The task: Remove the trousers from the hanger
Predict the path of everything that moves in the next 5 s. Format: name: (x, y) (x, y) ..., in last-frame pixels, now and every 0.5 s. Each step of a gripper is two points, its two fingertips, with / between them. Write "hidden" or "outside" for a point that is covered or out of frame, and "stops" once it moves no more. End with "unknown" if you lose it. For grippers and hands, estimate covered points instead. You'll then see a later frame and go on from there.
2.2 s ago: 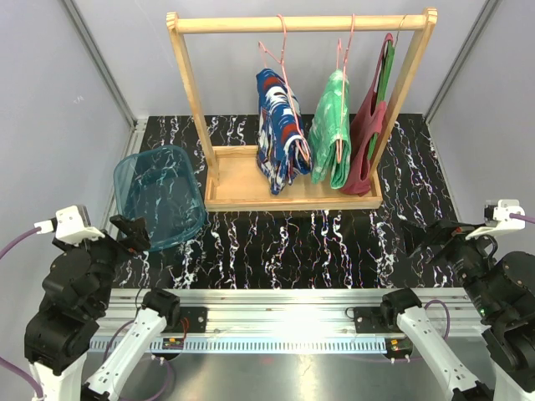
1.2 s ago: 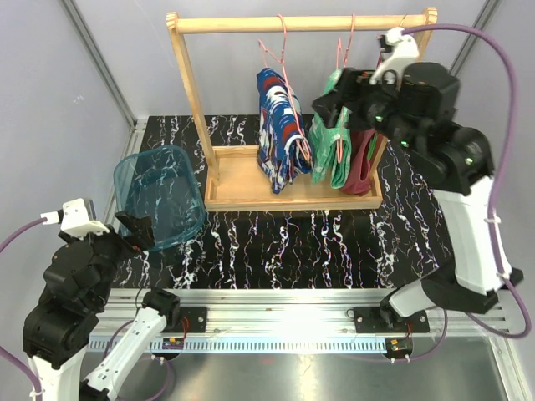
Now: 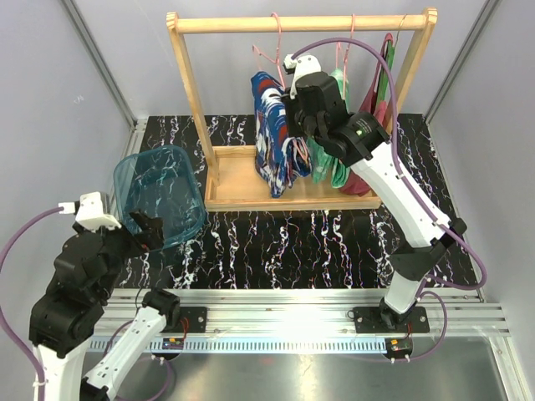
blue patterned trousers: (278, 134) (276, 133) (279, 150) (282, 158) (289, 145) (292, 150) (293, 155) (295, 158) (301, 156) (305, 156) (298, 159)
pink wire hanger: (280, 90) (277, 82) (282, 97) (288, 114) (295, 113) (301, 117) (301, 122) (303, 126) (311, 124) (316, 122) (307, 124)
robot's left gripper: (126, 224)/(161, 217) (149, 202)/(183, 200) (196, 166)/(226, 177) (265, 179)/(296, 202) (265, 172)/(293, 187) (267, 170)/(297, 186) (266, 166)/(298, 184) (274, 170)/(301, 185) (280, 170)/(305, 184) (289, 167)/(311, 179) (298, 174)/(299, 174)
robot's right gripper: (289, 117)/(289, 117) (284, 103)/(284, 103) (286, 125)/(286, 125) (284, 153)/(284, 153) (302, 143)/(302, 143) (302, 147)/(302, 147) (303, 150)/(303, 150) (303, 153)/(303, 153) (311, 151)/(311, 151) (316, 150)/(316, 150) (304, 153)/(304, 153)

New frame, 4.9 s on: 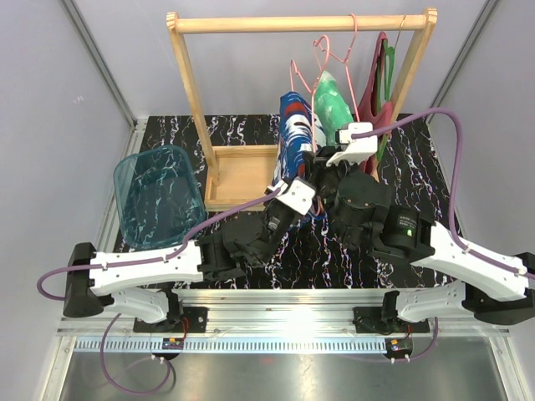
blue patterned trousers: (300, 159) (266, 173) (226, 186) (187, 173) (138, 190) (143, 192) (159, 193) (161, 194) stops
pink wire hanger: (310, 124) (284, 148) (268, 185) (289, 195) (304, 183) (303, 180) (297, 177) (294, 175) (297, 172) (300, 164) (290, 124)
pink wire hanger: (345, 89) (344, 89) (340, 90) (338, 90) (338, 90) (338, 89) (338, 84) (337, 82) stops
robot's left gripper: (300, 174)/(301, 175) (266, 167)/(267, 167) (217, 144)/(218, 144) (155, 134)/(156, 134) (103, 151)/(104, 150) (135, 148)/(136, 148) (144, 155)/(145, 155) (138, 164)/(161, 161) (123, 153)/(133, 146) (156, 177)/(164, 170) (153, 183)/(168, 173)
robot's right gripper: (306, 153)/(306, 153) (286, 162)/(286, 162) (279, 208)/(279, 208) (295, 216)/(295, 216) (313, 206)/(313, 206) (312, 205)/(312, 205) (306, 205)/(306, 205) (306, 200)/(306, 200) (308, 200)/(308, 200) (314, 193)/(314, 193) (300, 160)/(300, 160)

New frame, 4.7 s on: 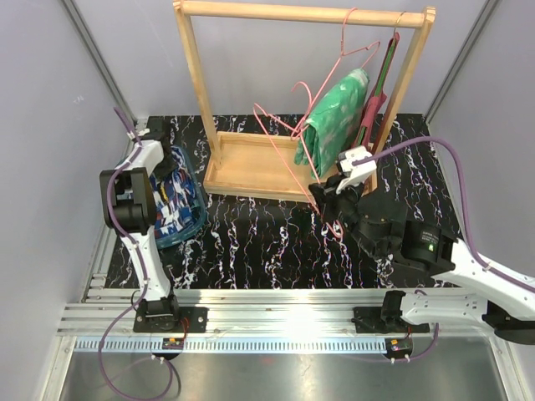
green tie-dye trousers: (332, 124) (332, 124) (332, 124) (332, 125) (330, 125) (329, 125) (314, 140) (341, 144) (327, 148) (330, 133) (325, 143)
pink wire hanger: (301, 156) (280, 96) (268, 73) (267, 69) (269, 73) (266, 76) (267, 78) (296, 67) (282, 67) (285, 61) (277, 60)
pink wire hanger: (337, 79) (337, 79) (337, 79) (338, 81) (338, 82) (339, 83) (331, 90) (344, 94) (337, 89) (346, 76) (347, 88)
wooden clothes rack: (299, 104) (299, 104) (299, 104) (299, 104) (299, 104) (299, 104) (303, 105) (323, 108) stops
maroon top on green hanger: (365, 120) (365, 120) (365, 120) (365, 120) (365, 120) (365, 120) (368, 124) (382, 141) stops
robot's left gripper: (161, 181)/(168, 176) (133, 177)/(156, 158) (126, 207)/(154, 188) (134, 214)/(163, 199) (133, 214)/(163, 199) (133, 214)/(163, 199) (134, 214)/(164, 199) (134, 214)/(164, 199) (144, 210)/(174, 199) (192, 171)/(224, 176) (278, 165)/(313, 193)
robot's right gripper: (312, 184)/(312, 184) (287, 135)/(287, 135) (273, 86)/(273, 86) (265, 108)/(276, 107) (317, 100)/(343, 101) (322, 117)/(327, 117) (336, 127)/(336, 127) (346, 129)/(346, 129) (341, 111)/(341, 111) (353, 102)/(353, 102) (360, 121)/(360, 121)

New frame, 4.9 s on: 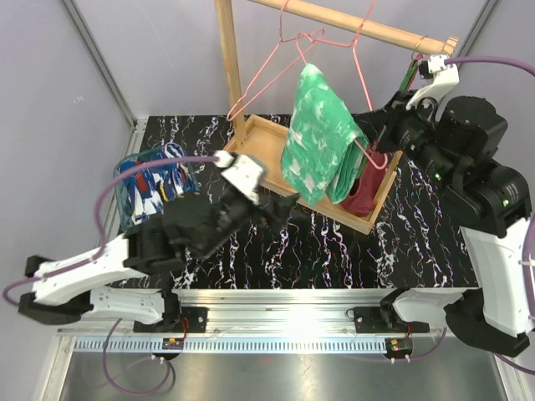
green tie-dye trousers: (323, 140) (338, 164) (330, 164) (315, 165) (298, 165) (243, 163) (189, 182) (169, 184) (151, 186) (155, 189) (158, 189)
pink wire hanger: (276, 60) (287, 63) (280, 58) (284, 61) (286, 64) (295, 57) (265, 70) (269, 69) (277, 66) (283, 64) (285, 60)
pink wire hanger: (346, 84) (355, 112) (358, 119) (345, 130) (330, 145) (316, 186) (319, 184) (318, 179) (317, 173) (329, 131) (355, 89)
robot's left gripper: (264, 166)/(298, 191) (328, 161)/(362, 185) (323, 152)/(358, 170) (328, 157)/(329, 158) (288, 149)/(289, 149) (228, 142)/(230, 142) (161, 162)/(162, 162) (108, 175)/(109, 174) (139, 164)/(140, 164) (164, 169)/(165, 169) (149, 166)/(178, 161)
robot's right gripper: (359, 115)/(359, 115) (367, 147)/(367, 147) (377, 156)/(377, 156) (370, 161)/(370, 161) (346, 180)/(346, 180) (334, 215)/(334, 215) (337, 212)/(337, 212) (337, 207)/(337, 207) (335, 204)/(335, 204) (343, 171)/(343, 171) (362, 129)/(362, 129)

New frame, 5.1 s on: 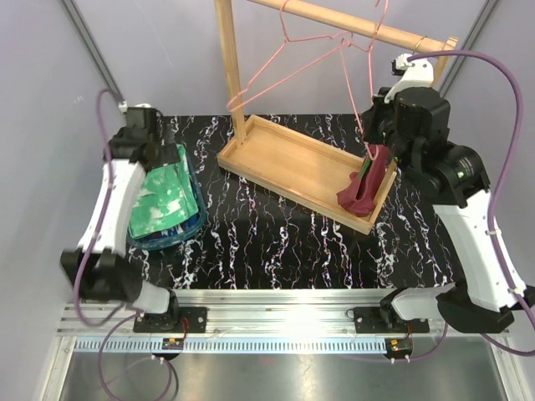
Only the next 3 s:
pink wire hanger: (285, 58) (281, 68) (297, 67) (285, 68) (287, 67) (280, 65) (288, 64)
pink wire hanger: (363, 78) (341, 82) (329, 80) (331, 81) (325, 82) stops
robot's left gripper: (138, 167)/(170, 159) (109, 199)/(144, 182) (105, 215)/(142, 200) (102, 230)/(139, 218) (113, 236)/(150, 227) stops
robot's right gripper: (366, 115)/(366, 115) (345, 118)/(345, 118) (312, 132)/(344, 131) (357, 155)/(390, 144) (400, 204)/(439, 203) (401, 211)/(440, 211) (400, 210)/(439, 211)

